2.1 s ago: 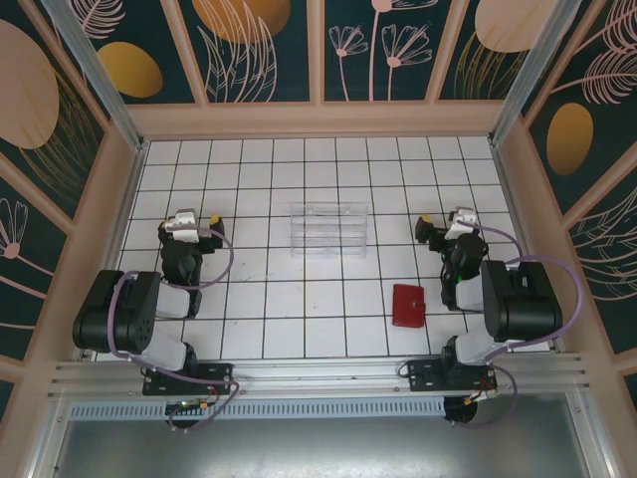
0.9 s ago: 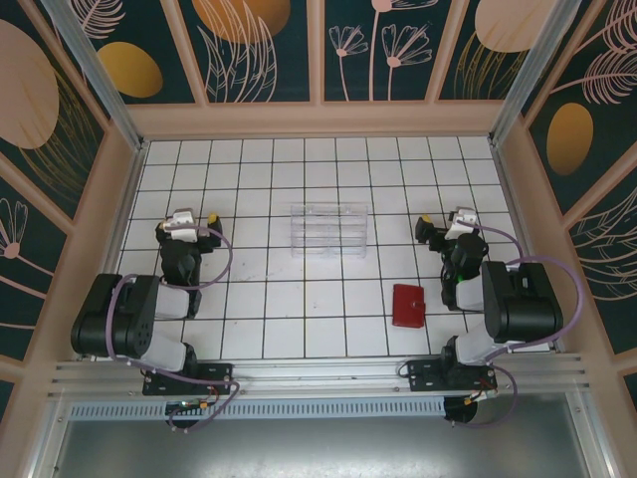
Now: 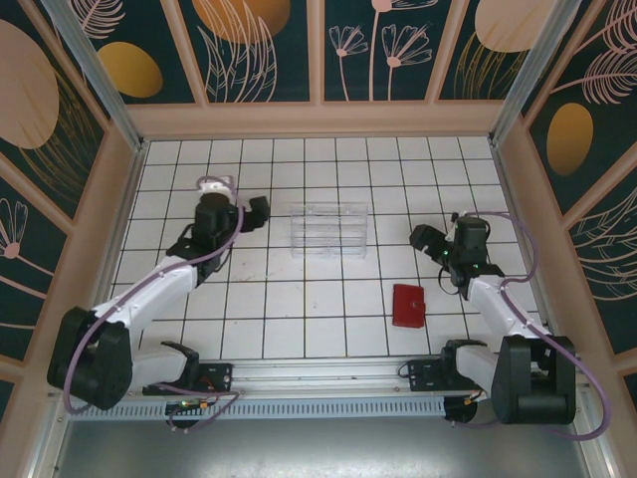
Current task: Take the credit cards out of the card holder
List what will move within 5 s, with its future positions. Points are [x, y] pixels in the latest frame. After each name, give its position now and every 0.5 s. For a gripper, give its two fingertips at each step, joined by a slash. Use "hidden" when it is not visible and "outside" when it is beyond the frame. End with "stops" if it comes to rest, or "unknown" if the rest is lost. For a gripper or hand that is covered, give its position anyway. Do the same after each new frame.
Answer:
red card holder: [408, 306] [408, 306] [405, 306] [393, 304] [379, 302] [362, 299] [359, 299] [354, 299] [351, 297] [355, 266] [351, 232]
robot's left gripper: [229, 203]/[262, 197] [315, 244]/[346, 242] [354, 272]/[379, 269] [354, 292]/[372, 289] [351, 299]/[365, 296] [356, 298]/[369, 295] [347, 291]/[363, 290] [350, 292]/[360, 291] [343, 274]/[352, 273] [327, 239]/[341, 240] [323, 217]/[333, 237]
robot's right gripper: [416, 231]/[440, 243] [408, 260]/[429, 277] [401, 280]/[424, 298] [388, 287]/[407, 300] [380, 285]/[394, 295] [365, 280]/[376, 288] [362, 279]/[373, 285] [361, 284]/[368, 287] [361, 284]/[361, 284] [364, 257]/[364, 257] [367, 217]/[367, 217]

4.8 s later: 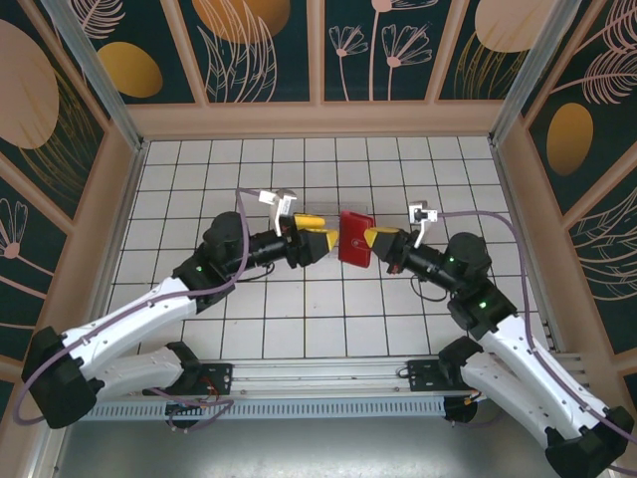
red card holder: [356, 239] [342, 221] [330, 231] [327, 238] [324, 217] [322, 207] [322, 207] [318, 204] [318, 204] [321, 215] [320, 238]
robot's left gripper: [324, 221]/[336, 232] [323, 205]/[331, 233] [332, 225]/[330, 253] [327, 241]/[325, 254] [324, 220]/[325, 225] [320, 208]/[323, 211] [321, 210]/[324, 213] [316, 208]/[319, 210] [312, 202]/[315, 205] [324, 215]/[326, 218] [317, 242]/[317, 248]
robot's right gripper: [368, 229]/[368, 229] [363, 214]/[363, 214] [355, 224]/[355, 223] [354, 225]/[354, 225] [353, 210]/[359, 200] [331, 209]/[348, 202] [327, 202]/[345, 202] [335, 204]/[354, 206] [351, 206]/[368, 207] [347, 213]/[354, 204] [352, 244]/[354, 228]

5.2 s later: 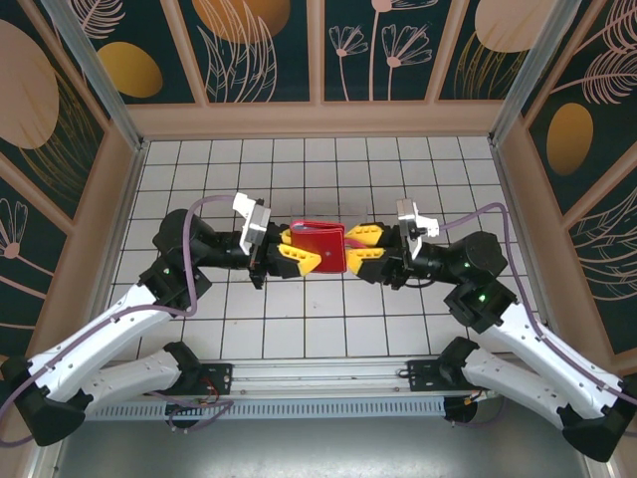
red card holder: [318, 247] [308, 268] [305, 267] [304, 248] [312, 244] [328, 263] [324, 278] [335, 284] stops
black credit card: hidden hidden hidden hidden [308, 240] hidden [322, 280] [330, 283] [326, 282] [326, 283] [327, 287]
robot's left gripper: [319, 250]/[318, 255] [311, 272]/[308, 278] [310, 273]/[307, 279] [309, 224]/[313, 257] [258, 211]/[286, 234] [256, 216]/[288, 229] [273, 227]/[303, 238] [289, 236]/[316, 250] [301, 241]/[325, 247] [306, 259]/[328, 260] [302, 255]/[324, 256]
robot's right gripper: [346, 253]/[345, 238] [329, 271]/[327, 261] [326, 271]/[326, 268] [324, 245]/[325, 243] [325, 241]/[326, 240] [319, 259]/[320, 259] [338, 273]/[339, 273] [361, 283]/[368, 285] [378, 255]/[389, 260] [361, 264]/[372, 268] [358, 273]/[358, 274]

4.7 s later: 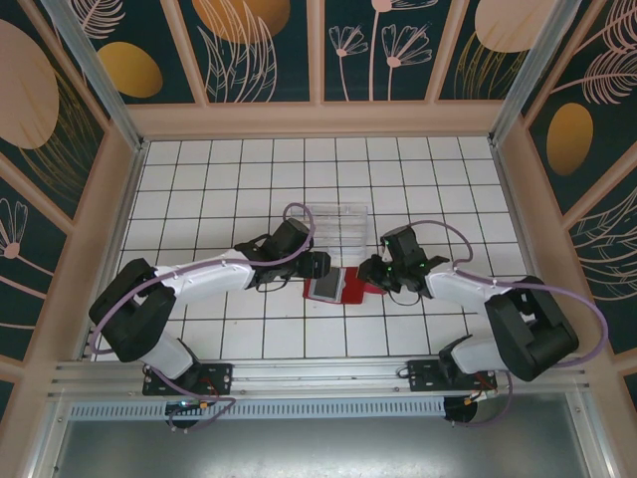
red card holder: [335, 285] [336, 292] [336, 299] stops
black credit card: [326, 283] [327, 291] [327, 299] stops
robot's left gripper: [306, 260]/[327, 262] [299, 254]/[320, 255] [293, 270]/[312, 268] [293, 276]/[310, 271] [302, 280]/[317, 275] [313, 280]/[324, 277] [314, 292]/[324, 290] [315, 294]/[320, 293] stops
robot's right gripper: [358, 272]/[363, 274] [356, 279]/[357, 279] [364, 281]/[372, 282] [343, 266]/[350, 267] [347, 291]/[353, 292] [352, 292]/[359, 293] [351, 289]/[358, 290] [351, 290]/[357, 291] [340, 288]/[345, 290] [339, 295]/[343, 297] [338, 297]/[342, 299]

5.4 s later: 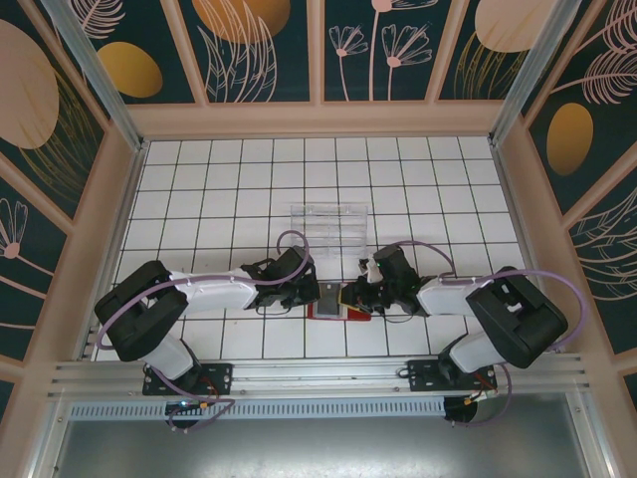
black credit card: [328, 299] [328, 299] [326, 299] [325, 297] [327, 297] [328, 298] [331, 297] [338, 296] [347, 297] hidden hidden
robot's left gripper: [318, 293]/[319, 293] [318, 293]/[319, 293] [317, 292]/[318, 292] [317, 292]/[317, 291] [317, 292]/[318, 292] [317, 293]/[318, 292] [316, 294]/[318, 293] [313, 297]/[315, 297] [314, 297]/[315, 296] [313, 295]/[315, 295] [311, 278]/[314, 278]
robot's right gripper: [337, 298]/[340, 299] [335, 296]/[338, 297] [333, 297]/[336, 298] [333, 295]/[334, 295] [332, 294]/[333, 295] [333, 295]/[334, 295] [338, 295]/[338, 295] [344, 292]/[344, 292] [352, 295]/[352, 295] [362, 288]/[362, 288] [367, 252]/[368, 252]

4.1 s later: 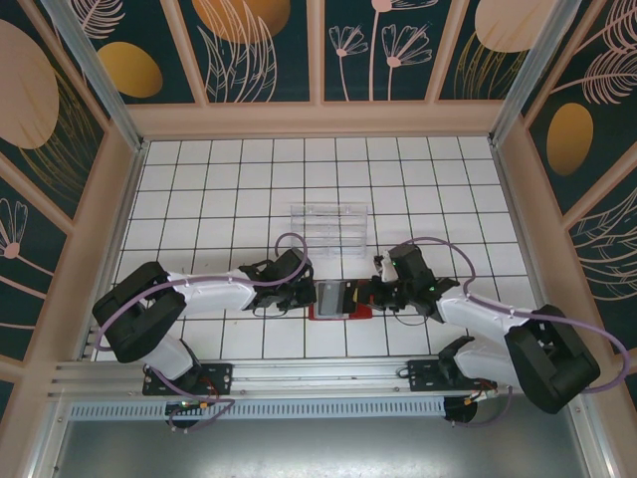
black credit card: [348, 297] hidden hidden hidden hidden hidden [307, 227] stops
robot's left gripper: [314, 296]/[315, 296] [313, 295]/[315, 294] [311, 274]/[314, 274] [300, 267]/[305, 267] [263, 249]/[269, 248] [239, 243]/[246, 243] stops
robot's right gripper: [353, 294]/[354, 295] [363, 283]/[364, 283] [367, 245]/[368, 245] [363, 233]/[363, 233] [328, 225]/[328, 224] [309, 219]/[309, 219] [308, 220]/[308, 220] [310, 224]/[310, 224] [310, 229]/[310, 229] [310, 231]/[308, 225] [309, 224]/[308, 219]

